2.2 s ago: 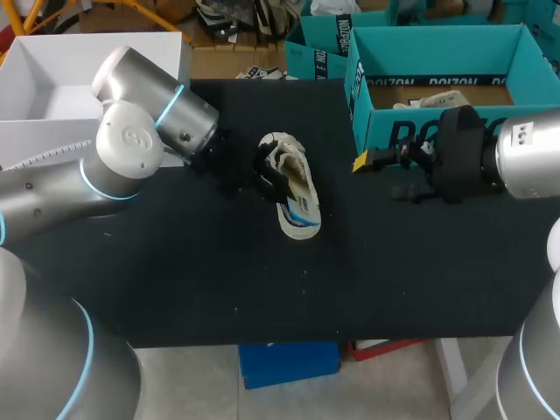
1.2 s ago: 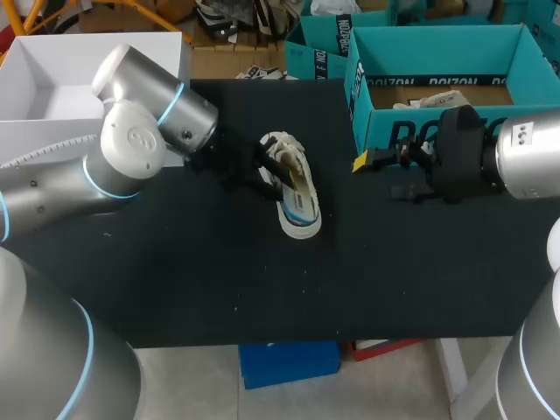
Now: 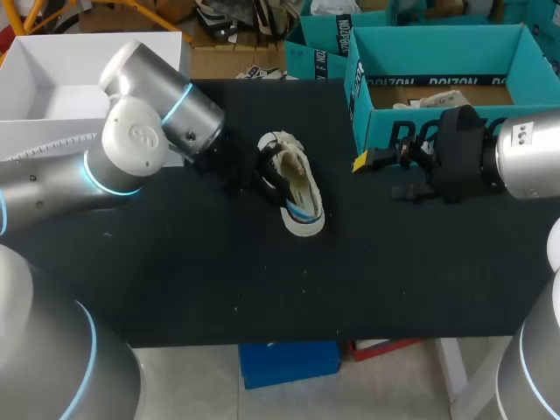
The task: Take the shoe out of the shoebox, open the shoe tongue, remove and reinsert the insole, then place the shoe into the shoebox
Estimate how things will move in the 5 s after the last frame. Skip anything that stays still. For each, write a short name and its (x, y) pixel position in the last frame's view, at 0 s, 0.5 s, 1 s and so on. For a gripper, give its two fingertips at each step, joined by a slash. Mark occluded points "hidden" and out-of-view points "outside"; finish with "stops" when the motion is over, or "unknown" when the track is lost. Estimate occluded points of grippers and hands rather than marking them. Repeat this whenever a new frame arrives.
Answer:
white canvas sneaker: (291, 184) (291, 184) (291, 184) (291, 184) (291, 184) (291, 186) (277, 192) (275, 194) stops
white insole with blue edge: (294, 183) (293, 180) (292, 180) (292, 180) (292, 180) (293, 183) (277, 188) (275, 191) stops
robot's left gripper: (296, 203)/(294, 205) (299, 193)/(289, 203) (285, 171)/(255, 196) (288, 170)/(263, 184) (282, 177)/(270, 181) (280, 178)/(278, 179) (263, 182)/(262, 182) (262, 189)/(251, 192) (276, 193)/(242, 211) (267, 213)/(254, 224) (273, 215)/(270, 218)

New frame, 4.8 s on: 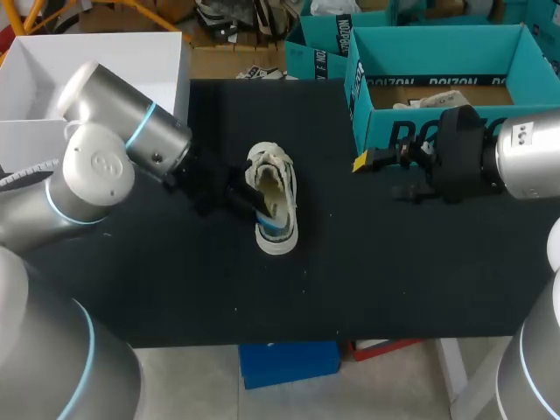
white insole with blue edge: (272, 192) (273, 192) (274, 198) (272, 208) (271, 207) (271, 207) (274, 208) (277, 207) (277, 207) (274, 207) (277, 201)
robot's left gripper: (273, 216)/(268, 221) (274, 213)/(272, 216) (278, 224)/(275, 228) (283, 211)/(273, 224) (265, 204)/(254, 215) (269, 195)/(258, 206) (276, 201)/(264, 213) (282, 201)/(268, 215) (284, 199)/(270, 212) (278, 197)/(266, 207) (275, 201)/(274, 202)

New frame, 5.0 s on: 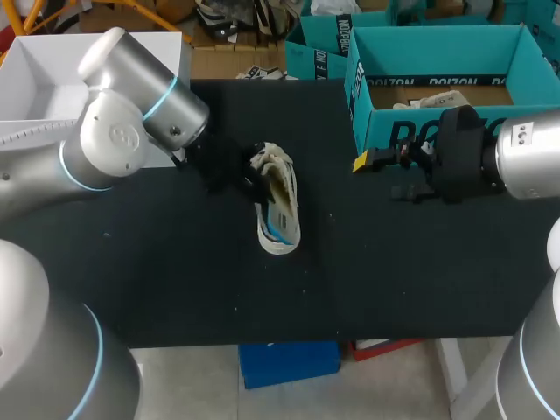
white insole with blue edge: (277, 201) (277, 204) (277, 207) (277, 205) (277, 200) (276, 201) (278, 199) (279, 197) (279, 194) (280, 193) (279, 188)
robot's left gripper: (275, 201)/(274, 202) (277, 211)/(276, 212) (275, 211)/(274, 212) (271, 211)/(270, 212) (273, 200)/(273, 201) (278, 196)/(270, 204) (288, 204)/(275, 217) (282, 212)/(279, 214) (281, 207)/(278, 209) (279, 204)/(276, 206) (279, 197)/(276, 199)

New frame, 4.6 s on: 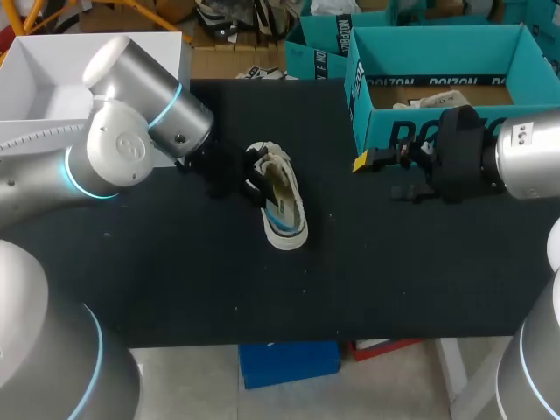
robot's left gripper: (277, 204)/(275, 206) (280, 196)/(278, 198) (282, 193)/(273, 200) (288, 190)/(278, 199) (285, 206)/(278, 211) (287, 205)/(280, 210) (279, 203)/(276, 205) (280, 200)/(277, 202) (288, 179)/(270, 195) (272, 195)/(271, 195) (268, 215)/(268, 215)

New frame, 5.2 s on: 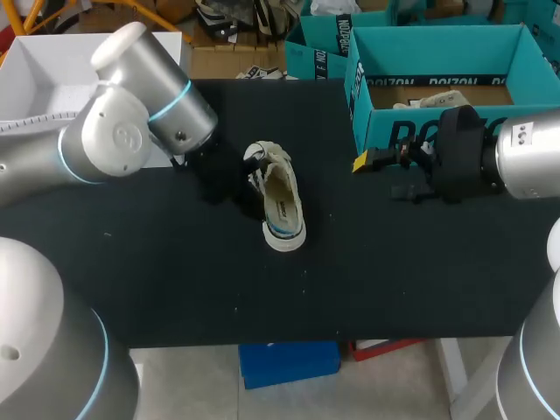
robot's left gripper: (266, 219)/(266, 219) (273, 222)/(273, 222) (276, 217)/(276, 217) (276, 220)/(276, 220) (283, 224)/(283, 224) (286, 229)/(286, 229) (287, 204)/(287, 204) (260, 174)/(243, 185) (245, 161)/(231, 174) (254, 158)/(254, 158) (272, 162)/(272, 162)

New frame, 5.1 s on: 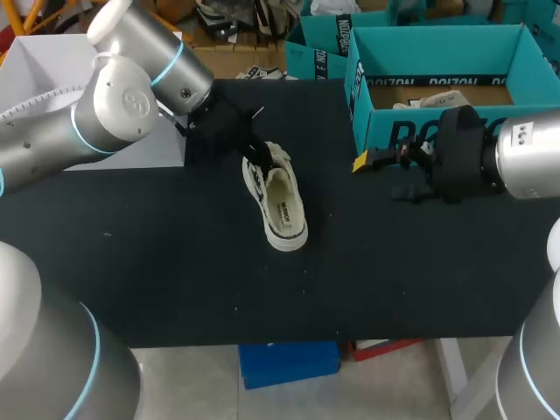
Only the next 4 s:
robot's left gripper: (273, 166)/(273, 166) (273, 170)/(273, 170) (256, 155)/(242, 166) (226, 160)/(191, 187) (222, 153)/(186, 180) (216, 157)/(188, 182) (194, 145)/(180, 166) (163, 144)/(151, 175) (138, 143)/(134, 180)

